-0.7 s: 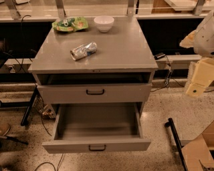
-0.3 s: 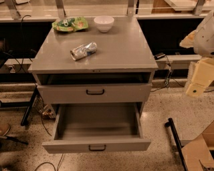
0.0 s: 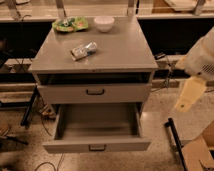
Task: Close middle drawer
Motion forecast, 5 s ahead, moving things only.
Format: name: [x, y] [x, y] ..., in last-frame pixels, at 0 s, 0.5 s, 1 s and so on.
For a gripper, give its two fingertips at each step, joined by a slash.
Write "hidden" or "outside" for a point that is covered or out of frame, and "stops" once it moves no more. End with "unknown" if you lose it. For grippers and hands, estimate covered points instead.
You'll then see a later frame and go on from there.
gray drawer with black handle: [97, 128] [97, 128] [97, 128] [97, 128] [97, 128] [97, 128] [97, 128] [97, 124] [97, 120] [97, 116] [97, 113]
robot gripper: [179, 111]/[174, 110] [152, 139]/[148, 137] [141, 151]/[138, 148] [138, 156]/[135, 153] [132, 166]/[129, 163] [129, 164]/[127, 160] [127, 157]/[125, 153] [125, 153]/[123, 149] [123, 147]/[121, 143] [122, 143]/[120, 139] [121, 136]/[119, 133]

